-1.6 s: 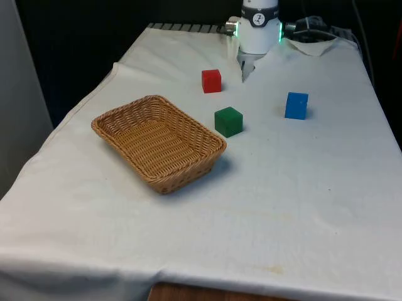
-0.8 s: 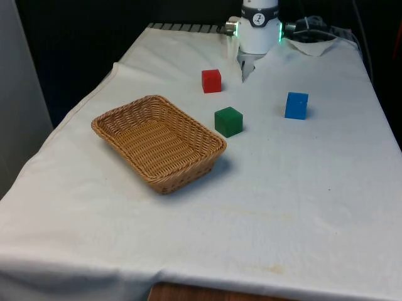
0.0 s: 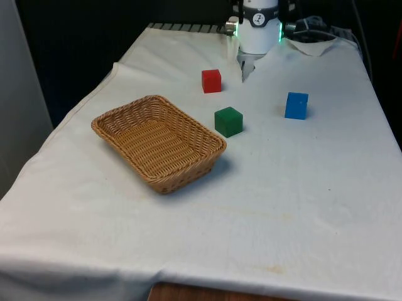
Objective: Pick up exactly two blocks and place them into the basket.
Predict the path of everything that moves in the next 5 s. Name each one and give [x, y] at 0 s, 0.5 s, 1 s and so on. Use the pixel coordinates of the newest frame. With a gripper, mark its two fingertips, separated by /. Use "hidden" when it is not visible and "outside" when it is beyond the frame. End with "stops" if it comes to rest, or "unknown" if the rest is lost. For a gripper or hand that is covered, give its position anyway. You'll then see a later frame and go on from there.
blue block: [296, 106] [296, 106] [296, 106] [296, 106] [296, 106] [296, 106] [296, 106] [296, 106] [293, 106] [295, 98] [297, 83]
black two-finger gripper: [241, 23]/[284, 23] [253, 41]/[295, 41] [265, 59]/[306, 60] [269, 72]/[309, 74] [271, 85]/[311, 87] [274, 98]/[312, 100] [274, 102]/[312, 105] [274, 103]/[311, 106] [280, 106]/[305, 108] [283, 99]/[307, 101] [285, 85]/[309, 86]

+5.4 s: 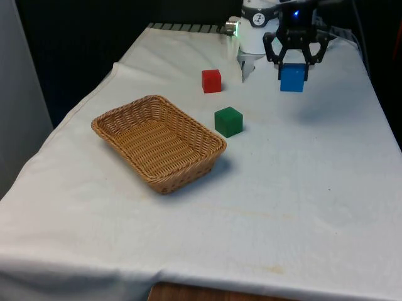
blue block: [293, 78] [281, 83] [269, 88] [255, 93] [232, 102] [209, 109] [188, 123] [173, 138] [173, 144] [173, 149] [173, 152]
black two-finger gripper: [280, 80]/[306, 80] [268, 85]/[294, 85] [256, 89]/[283, 91] [241, 95]/[269, 97] [217, 103]/[245, 106] [194, 110]/[222, 114] [173, 125]/[202, 128] [157, 137]/[187, 141] [153, 134]/[188, 138] [148, 132]/[190, 135] [146, 119]/[191, 121]

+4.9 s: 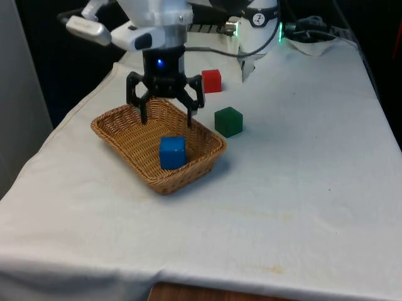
black two-finger gripper: [144, 124]/[189, 127] [153, 100]/[199, 100] [179, 93]/[225, 92] [197, 88]/[243, 85] [204, 90]/[248, 87] [215, 96]/[258, 93] [215, 102]/[256, 100] [215, 109]/[254, 106] [213, 114]/[251, 112] [203, 114]/[242, 112] [202, 114]/[241, 113]

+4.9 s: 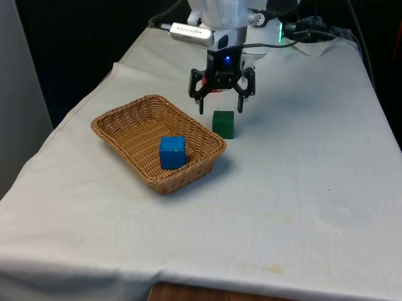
green block: [223, 125] [223, 125] [223, 125] [225, 119] [226, 111] [221, 94] [215, 77] [196, 77] [176, 82] [158, 92] [150, 115]
black two-finger gripper: [201, 114]/[240, 112] [207, 118]/[244, 116] [209, 130]/[246, 129] [212, 127]/[242, 126] [214, 121]/[238, 120] [208, 105]/[234, 103] [203, 88]/[229, 87] [183, 88]/[209, 87] [164, 93]/[190, 93] [146, 103]/[171, 103] [139, 124]/[164, 125]

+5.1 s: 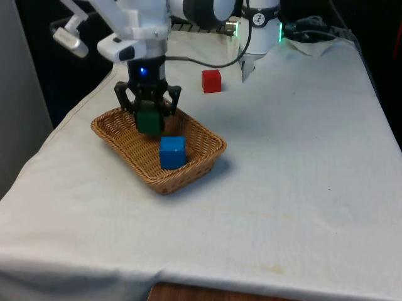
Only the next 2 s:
green block: [149, 119] [151, 130] stops
black two-finger gripper: [138, 128]/[163, 130] [134, 132]/[173, 135] [131, 122]/[171, 125] [136, 109]/[177, 111] [142, 100]/[183, 102]

